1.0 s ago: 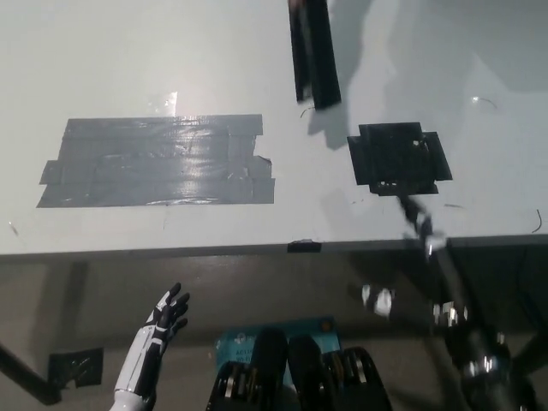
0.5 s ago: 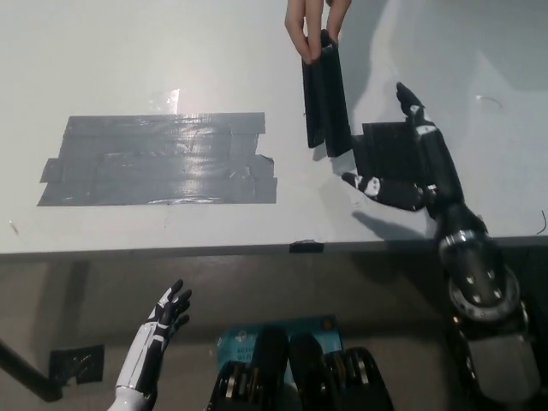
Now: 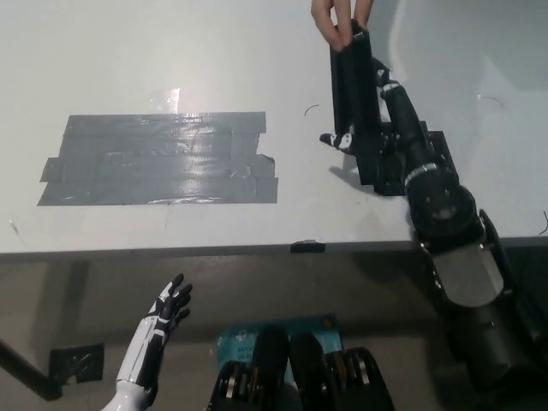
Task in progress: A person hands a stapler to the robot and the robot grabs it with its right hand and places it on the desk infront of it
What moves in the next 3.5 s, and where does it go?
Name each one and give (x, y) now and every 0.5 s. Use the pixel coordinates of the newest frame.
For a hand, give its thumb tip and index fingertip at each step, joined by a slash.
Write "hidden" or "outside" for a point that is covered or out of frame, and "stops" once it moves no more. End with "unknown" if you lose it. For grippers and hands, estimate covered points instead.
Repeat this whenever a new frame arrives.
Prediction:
black stapler: (355, 89) (362, 90) (369, 86) (336, 111) (322, 148) (325, 159) stops
left robot hand: (170, 298)/(181, 275) (170, 294)/(182, 271) (171, 291)/(182, 267) (171, 291)/(183, 267) (171, 290)/(183, 266) (172, 285)/(184, 261) stops
right robot hand: (321, 138)/(372, 58) (335, 110)/(375, 67) (343, 95)/(379, 59) (316, 125)/(341, 80) (307, 163)/(319, 114) (306, 180)/(324, 111) (316, 141)/(355, 60) (325, 84)/(391, 0)
human hand: (360, 27)/(347, 45) (362, 33)/(348, 51) (367, 18)/(335, 32) outside outside outside outside outside

